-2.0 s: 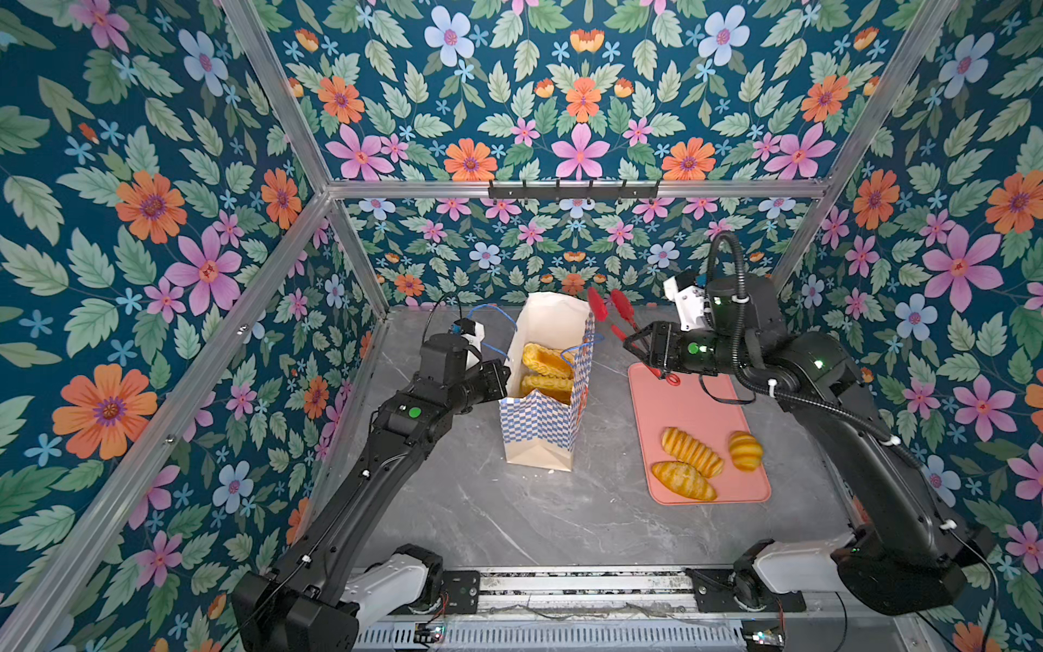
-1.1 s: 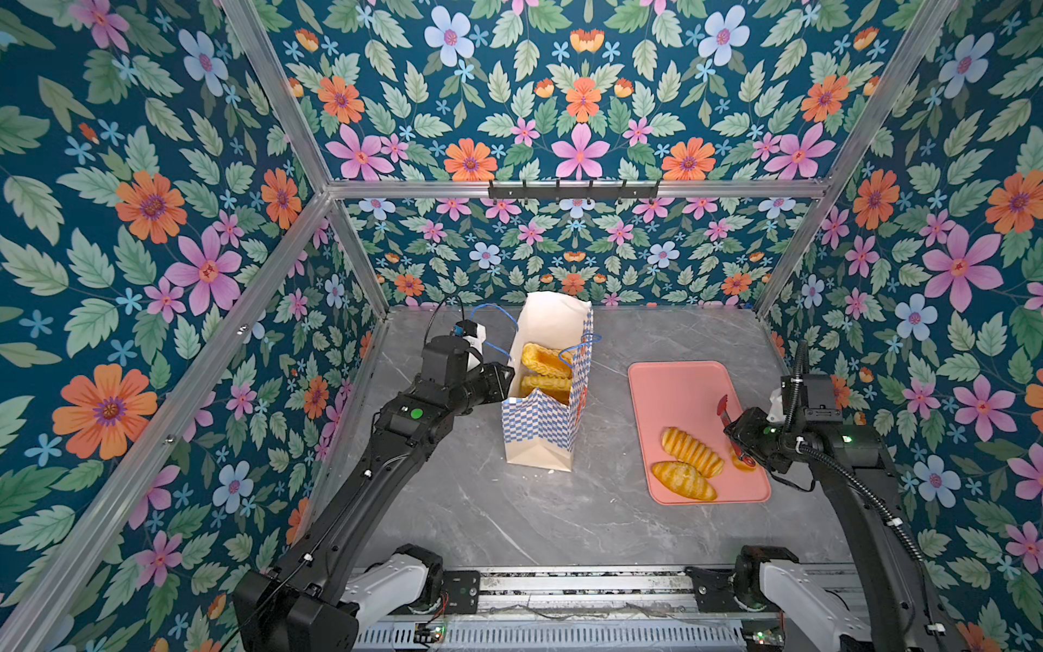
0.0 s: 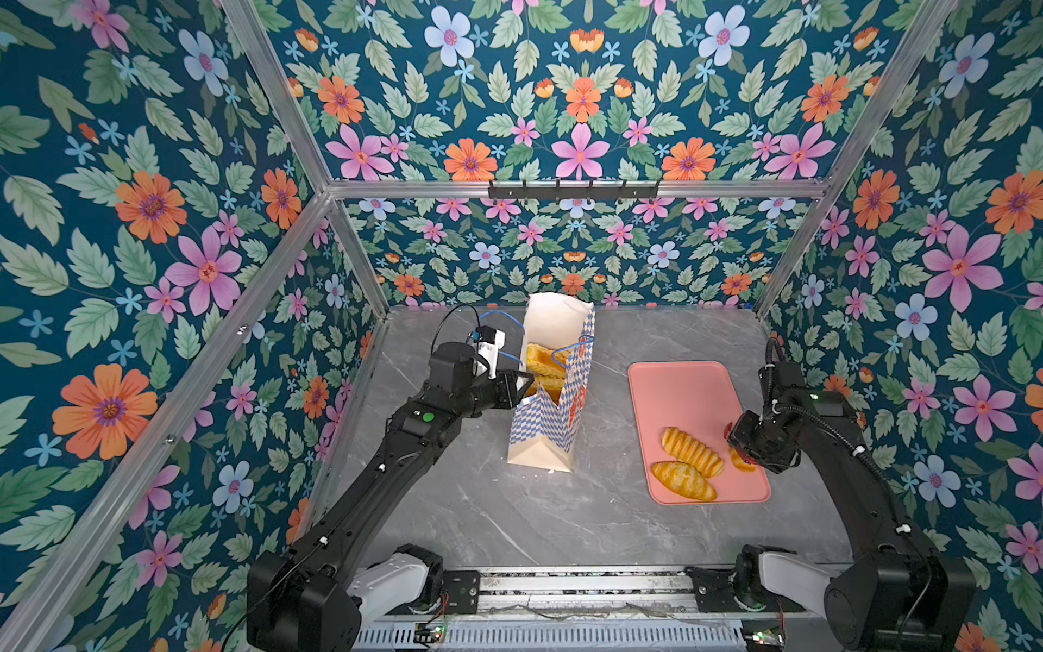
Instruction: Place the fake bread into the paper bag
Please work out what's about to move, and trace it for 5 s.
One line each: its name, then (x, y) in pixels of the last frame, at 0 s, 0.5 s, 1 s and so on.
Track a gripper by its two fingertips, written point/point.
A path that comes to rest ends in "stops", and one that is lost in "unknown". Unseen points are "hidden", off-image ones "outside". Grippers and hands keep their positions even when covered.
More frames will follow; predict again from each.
red tongs: (745, 440) (743, 442) (740, 422) (730, 398) (720, 374) (696, 337) (659, 317) (608, 323) (575, 332) (581, 335) (587, 332)
small round bread roll: (743, 450) (735, 450) (730, 421) (716, 389) (699, 358) (668, 317) (629, 298) (580, 309) (550, 322) (555, 337) (559, 349)
robot's left gripper: (522, 377)/(531, 377) (521, 377)/(531, 376) (515, 375)/(529, 374) (503, 372)/(520, 370) (501, 365)/(515, 363) (509, 363)/(519, 362) stops
robot's right gripper: (732, 445)/(757, 461) (733, 449)/(748, 459) (736, 428)/(748, 437) (728, 403)/(738, 412) (718, 380)/(728, 388) (705, 343)/(713, 351) (645, 314)/(653, 320) (573, 318)/(584, 322) (576, 342)/(589, 345) (580, 345)/(597, 349) (580, 345)/(602, 349)

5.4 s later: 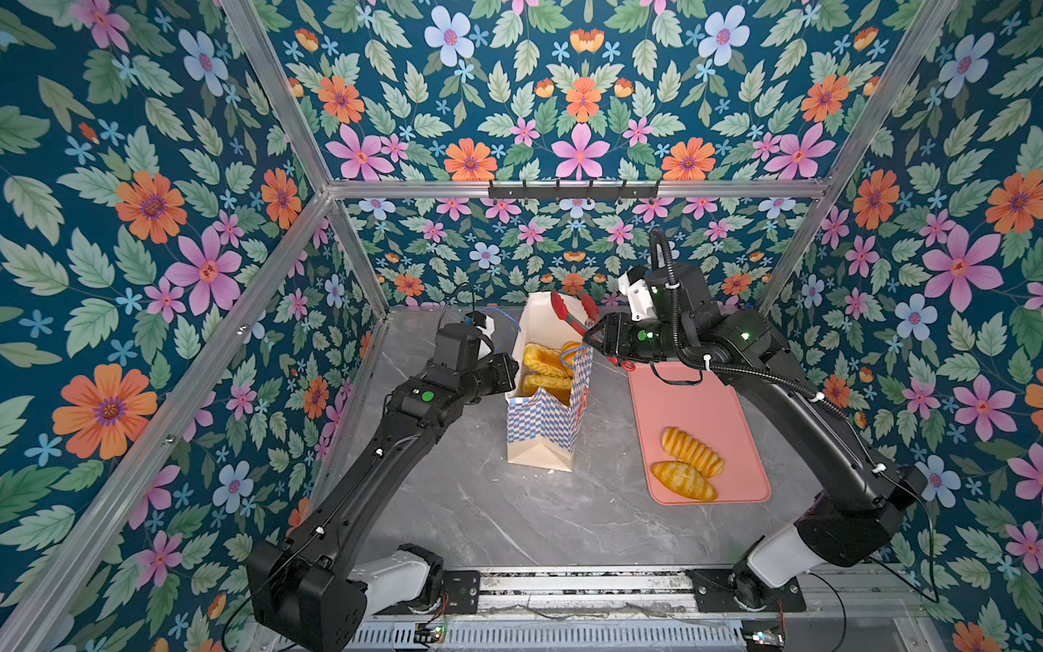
red tongs: (592, 329) (619, 366) (646, 403) (673, 440) (670, 446) (670, 448) (684, 440) (693, 437) (696, 429) (698, 419) (697, 403)
long ridged bread: (691, 452) (691, 452) (691, 452) (691, 452) (691, 452) (692, 453) (700, 454) (704, 453) (703, 442) (703, 427) (697, 409)
robot's right gripper: (586, 336)/(606, 341) (655, 344)/(675, 350) (689, 435)/(712, 440) (664, 454)/(686, 449) (669, 463)/(690, 455) (668, 468)/(691, 458) (681, 457)/(704, 451) (684, 449)/(708, 449) (694, 446)/(708, 447) (699, 426)/(709, 426) (696, 411)/(706, 413)

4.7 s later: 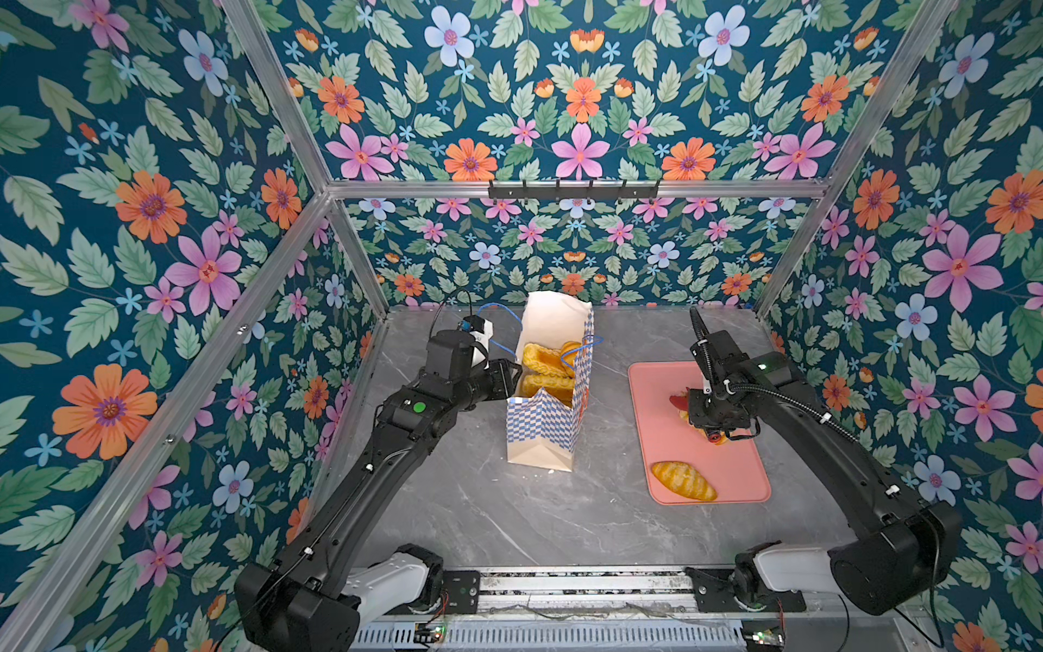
red tongs: (699, 416) (697, 394) (692, 363) (674, 318) (644, 282) (610, 271) (586, 282) (582, 303) (583, 325) (586, 323) (611, 318)
long ridged bread: (702, 422) (694, 399) (679, 364) (653, 316) (616, 279) (579, 270) (557, 283) (555, 307) (557, 332) (559, 359) (562, 359)
robot's right gripper: (699, 422)/(708, 422) (696, 404)/(706, 406) (694, 375)/(704, 377) (680, 329)/(688, 332) (653, 290)/(659, 293) (619, 279)/(623, 284) (596, 292)/(601, 296) (588, 315)/(593, 319) (585, 332)/(595, 337) (580, 331)/(595, 337) (606, 322)/(621, 326)

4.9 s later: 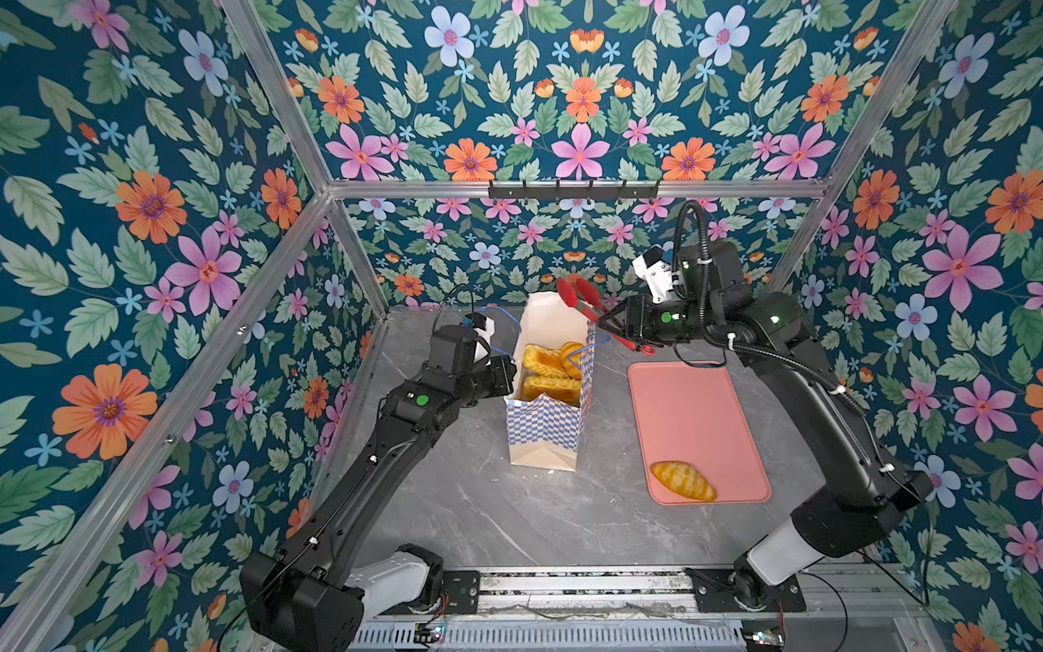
red tongs: (601, 311) (671, 363) (691, 426) (690, 479) (684, 498) (695, 468) (709, 452) (719, 474) (716, 482) (714, 474) (712, 453)
oval scored bread loaf: (683, 481) (683, 481) (683, 481) (683, 481) (684, 480) (696, 471) (701, 469) (701, 469) (702, 469) (700, 458) (693, 435)
robot's right gripper: (600, 322)/(615, 326) (663, 374)/(681, 376) (686, 443)/(704, 445) (680, 503)/(695, 504) (676, 509)/(691, 511) (686, 480)/(700, 484) (701, 459)/(718, 464) (710, 481)/(732, 488) (702, 485)/(727, 495) (704, 487)/(725, 496) (707, 472)/(724, 480)

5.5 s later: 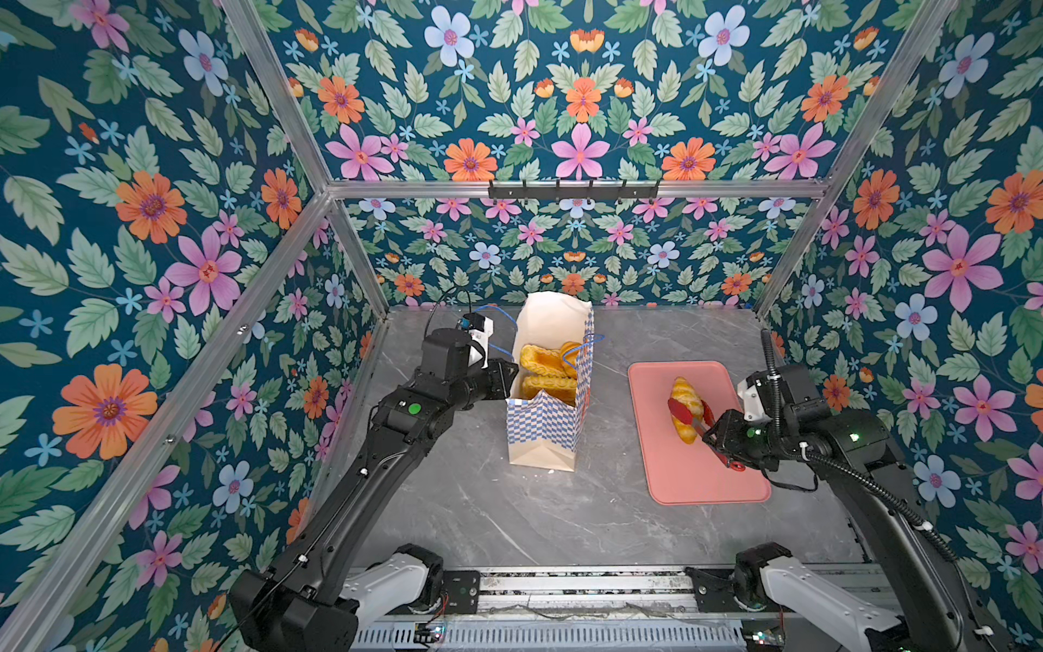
red tongs: (709, 432) (699, 395) (689, 360) (651, 319) (603, 313) (585, 328) (590, 329) (626, 323) (662, 335) (632, 348) (606, 349)
oval scored bread loaf: (686, 411) (671, 371) (657, 333) (614, 291) (566, 289) (550, 321) (546, 356) stops
robot's left gripper: (510, 368)/(517, 368) (508, 368)/(514, 368) (511, 368)/(515, 368) (512, 369)/(515, 368) (513, 369)/(515, 369) (513, 370)/(515, 370) (514, 370)/(515, 370) (511, 364)/(517, 363) (484, 356)/(499, 354) (452, 378)/(467, 374) (457, 385)/(470, 381)
robot's right gripper: (704, 438)/(719, 445) (698, 403)/(712, 409) (690, 366)/(703, 373) (660, 323)/(669, 330) (600, 319)/(612, 323) (586, 339)/(602, 342) (585, 340)/(607, 344) (621, 324)/(639, 326) (662, 347)/(677, 353) (615, 349)/(626, 354) (597, 351)/(609, 355)

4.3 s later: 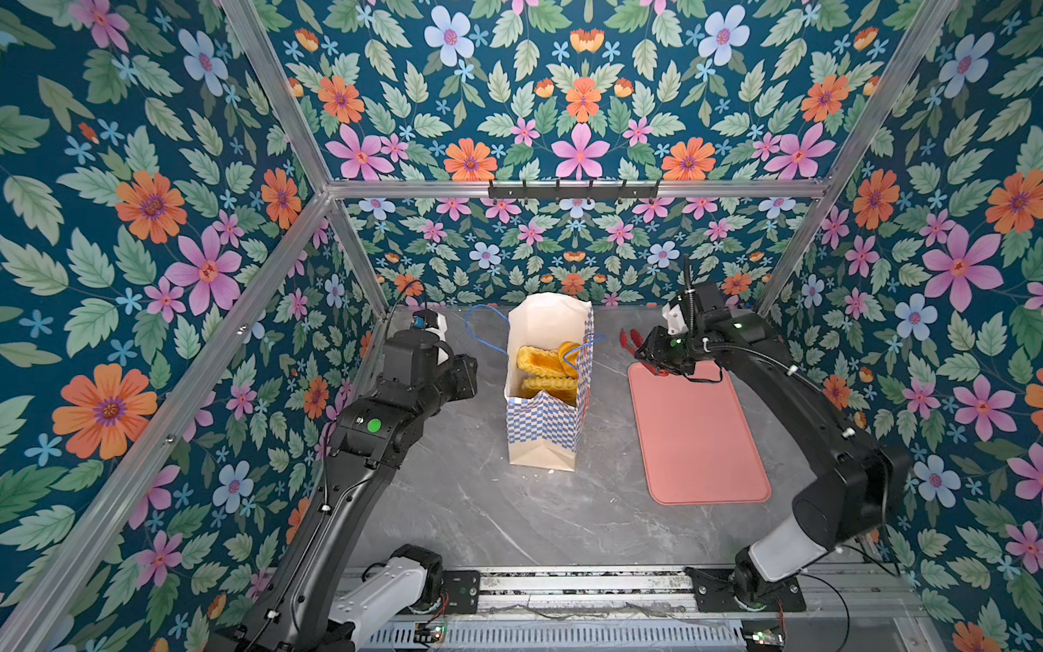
red tongs: (647, 352) (610, 342) (601, 359) (606, 370) stops
robot's left gripper: (457, 366)/(474, 363) (456, 384)/(470, 380) (458, 385)/(471, 381) (459, 384)/(472, 379) (450, 373)/(473, 365) (401, 354)/(439, 333) (374, 356)/(413, 334) (386, 408)/(422, 389) (390, 411)/(428, 396) (396, 405)/(435, 393) (397, 402)/(436, 391)
robot's right gripper: (637, 355)/(649, 361) (605, 343)/(616, 347) (595, 365)/(610, 369) (593, 366)/(617, 372) (609, 354)/(634, 362) (660, 347)/(691, 355) (697, 361)/(743, 369) (717, 391)/(761, 402) (706, 402)/(748, 411) (701, 399)/(742, 406) (696, 409)/(736, 414)

